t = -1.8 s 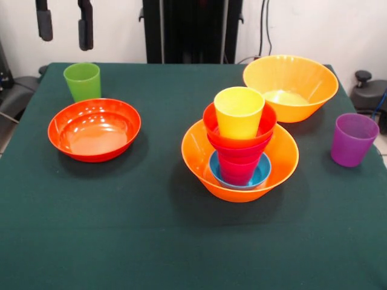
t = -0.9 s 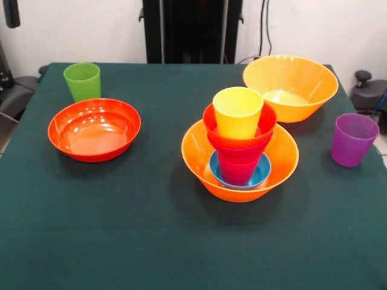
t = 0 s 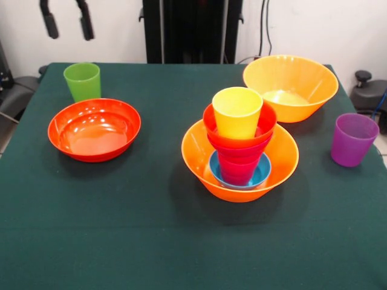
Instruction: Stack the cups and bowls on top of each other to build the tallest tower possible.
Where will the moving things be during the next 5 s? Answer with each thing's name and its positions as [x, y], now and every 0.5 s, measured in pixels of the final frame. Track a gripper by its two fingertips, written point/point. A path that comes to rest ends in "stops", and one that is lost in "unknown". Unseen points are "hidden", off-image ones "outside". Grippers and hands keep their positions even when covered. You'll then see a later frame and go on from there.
gripper: [86, 39]/[60, 38] [112, 54]/[88, 54] [123, 65]/[100, 64] [127, 68]/[104, 68] [131, 65]/[109, 65] [134, 64]/[112, 64] [134, 64]/[113, 65] [141, 77]/[120, 78] [150, 88]/[130, 90] [143, 87]/[124, 89] [132, 84]/[113, 86]

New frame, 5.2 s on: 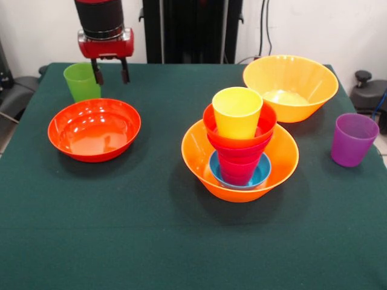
green cup: [83, 83] [80, 83] [80, 83] [80, 83] [80, 83] [82, 83] [86, 79] [73, 77] [74, 50] [101, 10] [127, 0]
gripper: [126, 83]/[107, 84] [109, 79]/[90, 79] [102, 76]/[83, 76] [102, 75]/[83, 75] [110, 74]/[92, 74] [119, 77]/[101, 78] [112, 79]/[108, 79] [95, 76]/[95, 76] [94, 45]/[94, 45] [119, 3]/[119, 3] outside

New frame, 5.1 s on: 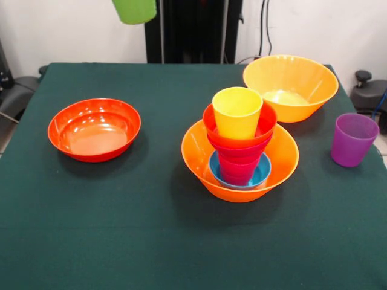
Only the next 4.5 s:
green cup: [131, 0] [157, 24] [168, 72] [166, 92] [167, 81] [180, 60] [199, 63] [217, 71] [219, 76] [227, 79]
yellow cup: [238, 114] [238, 114] [238, 114] [238, 114] [238, 114] [238, 114] [238, 114] [235, 113] [225, 112] [227, 111]
gripper: outside [185, 8]/[185, 8] [199, 61]/[199, 61] [194, 90]/[194, 90] [195, 68]/[195, 68] [204, 54]/[204, 54] [226, 60]/[226, 60] [243, 69]/[243, 69] [243, 75]/[243, 75] [254, 80]/[254, 80]

